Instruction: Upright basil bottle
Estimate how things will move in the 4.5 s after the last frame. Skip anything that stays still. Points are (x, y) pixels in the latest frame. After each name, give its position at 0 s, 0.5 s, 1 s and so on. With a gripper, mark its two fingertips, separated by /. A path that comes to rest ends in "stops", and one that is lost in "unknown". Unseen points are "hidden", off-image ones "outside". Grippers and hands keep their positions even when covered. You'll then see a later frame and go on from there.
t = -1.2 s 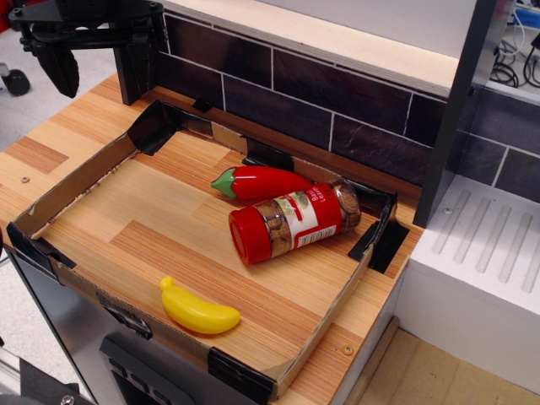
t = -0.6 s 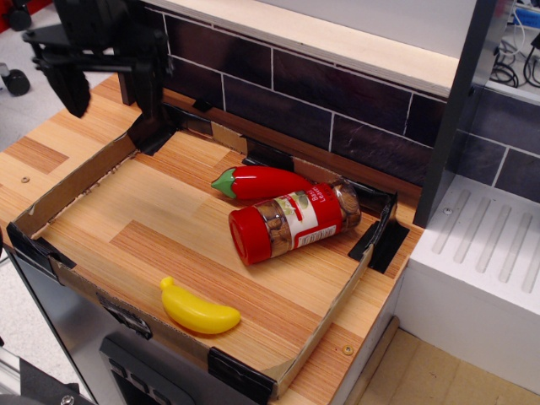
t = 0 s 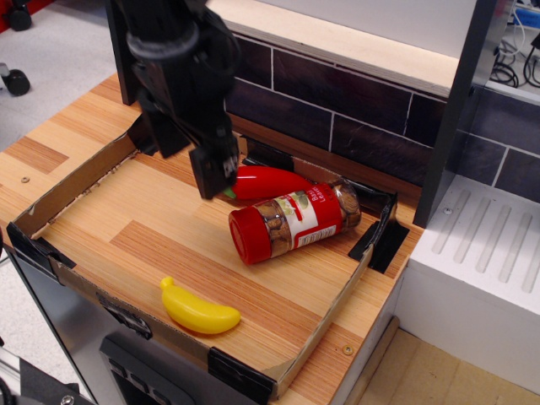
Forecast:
basil bottle with red cap: (294, 221) (294, 221) (294, 221) (295, 221) (295, 224) (290, 227) (275, 212) (259, 190) (253, 205) (251, 218)
black robot gripper: (167, 157)/(210, 197) (202, 188)/(229, 241) (209, 210)/(239, 262) (215, 223)/(246, 274) (217, 231)/(247, 281) (215, 233)/(244, 282) (207, 194)/(239, 245) (200, 161)/(239, 214) (202, 168)/(248, 220) (201, 171)/(253, 218)

